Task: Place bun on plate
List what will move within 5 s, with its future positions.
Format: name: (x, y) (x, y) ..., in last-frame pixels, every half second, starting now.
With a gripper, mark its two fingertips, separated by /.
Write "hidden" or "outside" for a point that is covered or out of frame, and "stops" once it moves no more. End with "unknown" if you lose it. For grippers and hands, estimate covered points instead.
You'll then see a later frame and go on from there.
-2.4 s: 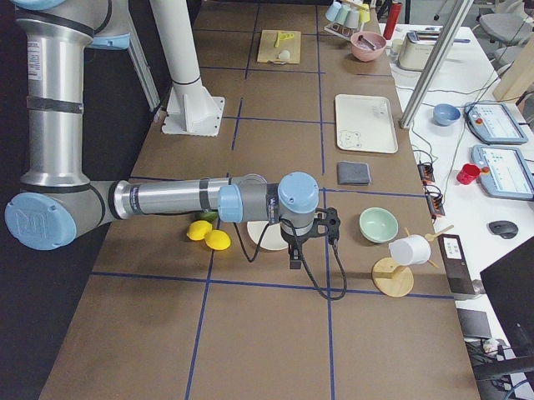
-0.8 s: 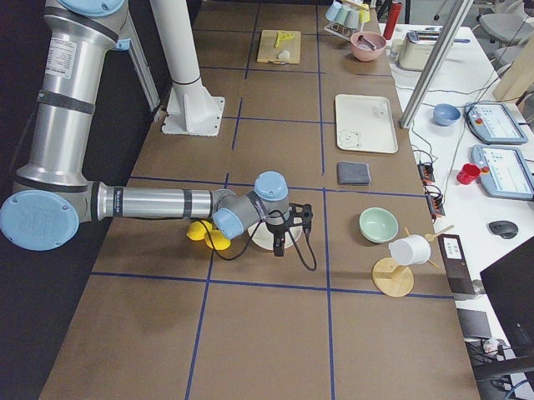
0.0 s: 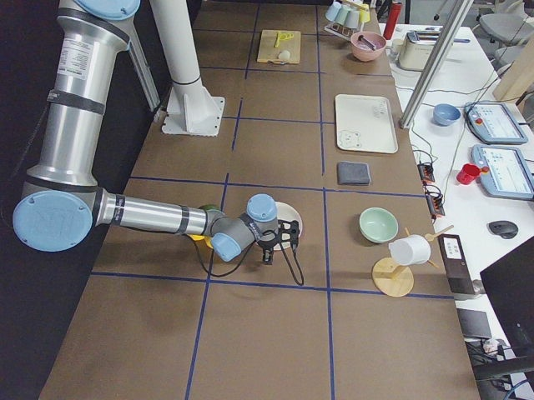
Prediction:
cream round plate: (277, 225) (276, 223) (280, 210) (299, 172) (302, 140) (297, 129) (291, 118) stops
robot's left gripper: outside outside outside outside outside outside outside outside outside/(304, 6) (295, 20)/(296, 28) (291, 39)/(291, 47)
robot's right gripper: (271, 242)/(270, 262) (272, 249)/(271, 252) (274, 238)/(274, 240) (295, 197)/(295, 198) (297, 152)/(297, 153) (287, 130)/(287, 131) (286, 128)/(285, 129) (289, 121)/(287, 132) (297, 115)/(293, 132) (304, 125)/(305, 142) (311, 149)/(314, 168)

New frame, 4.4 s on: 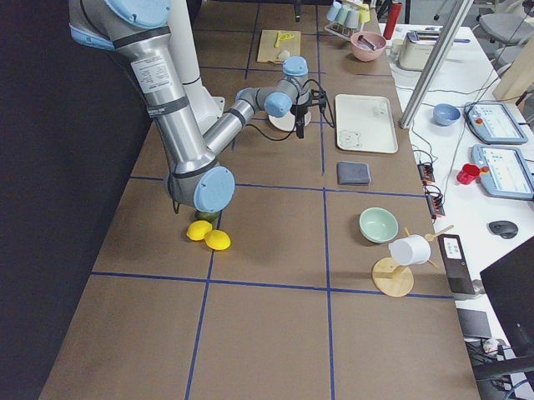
small white bun: (284, 56) (284, 56) (284, 56) (284, 56) (284, 56) (284, 56) (282, 52) (280, 48) (280, 56) (283, 81) (285, 104)
robot's left gripper: (297, 14)/(298, 22) (291, 33)/(292, 41) (288, 45)/(288, 53) (283, 49)/(283, 57) (283, 50)/(283, 57) (283, 53)/(283, 57) (283, 53)/(283, 56) (280, 47)/(280, 49) (282, 51)/(282, 54) (280, 83)/(280, 86) (283, 107)/(283, 109)
robot's right gripper: (302, 121)/(301, 138) (309, 141)/(312, 160) (310, 166)/(315, 187) (307, 179)/(313, 201) (307, 180)/(312, 203) (307, 180)/(313, 203) (307, 181)/(312, 203) (308, 182)/(312, 206) (298, 204)/(303, 230) (279, 241)/(284, 269) (276, 250)/(279, 279)

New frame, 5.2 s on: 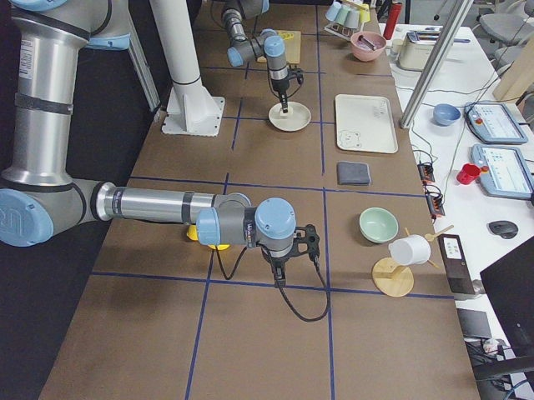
robot's left gripper: (285, 110)/(285, 113) (287, 113)/(287, 116) (286, 109)/(288, 118) (287, 101)/(288, 112) (290, 67)/(289, 78) (302, 35)/(299, 45) (308, 3)/(303, 12) outside outside stops
robot's right gripper: (276, 250)/(280, 279) (276, 249)/(280, 279) (277, 249)/(280, 278) (277, 249)/(280, 278) (278, 249)/(281, 278) (286, 245)/(290, 274) stops

